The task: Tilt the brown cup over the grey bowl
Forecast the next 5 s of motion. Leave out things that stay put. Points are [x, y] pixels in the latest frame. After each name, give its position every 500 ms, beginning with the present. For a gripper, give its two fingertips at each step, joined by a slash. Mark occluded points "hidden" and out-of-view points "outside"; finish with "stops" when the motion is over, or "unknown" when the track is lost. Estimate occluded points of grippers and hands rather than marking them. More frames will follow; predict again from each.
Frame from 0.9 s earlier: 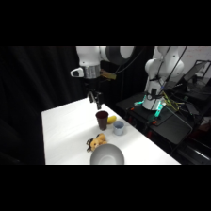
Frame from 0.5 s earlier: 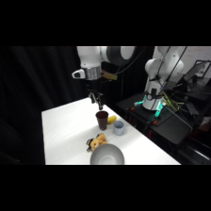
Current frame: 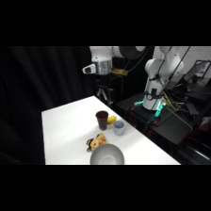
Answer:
brown cup: [102, 120] [102, 120] [102, 120] [102, 120] [103, 119] [104, 119] [109, 126] [119, 144] [121, 139] [123, 134] [106, 125]
gripper: [101, 100]/[109, 106] [104, 110]/[111, 117] [102, 118]/[108, 126] [102, 120]/[105, 125] [103, 118]/[104, 119] [99, 106]/[100, 106] [115, 123]/[116, 124] [124, 140]/[125, 140] [129, 135]/[130, 135] [123, 127]/[124, 127] [103, 126]/[104, 126]

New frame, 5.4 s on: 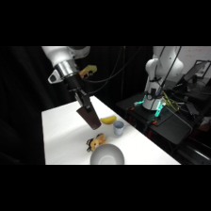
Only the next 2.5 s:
brown cup: [89, 116] [80, 108] [85, 116] [87, 118] [89, 120] [89, 121]
gripper: [89, 112]/[90, 112] [81, 104]/[81, 104] [85, 115]/[85, 115] [87, 118]/[87, 119] [89, 120]/[89, 120] [89, 118]/[89, 121]

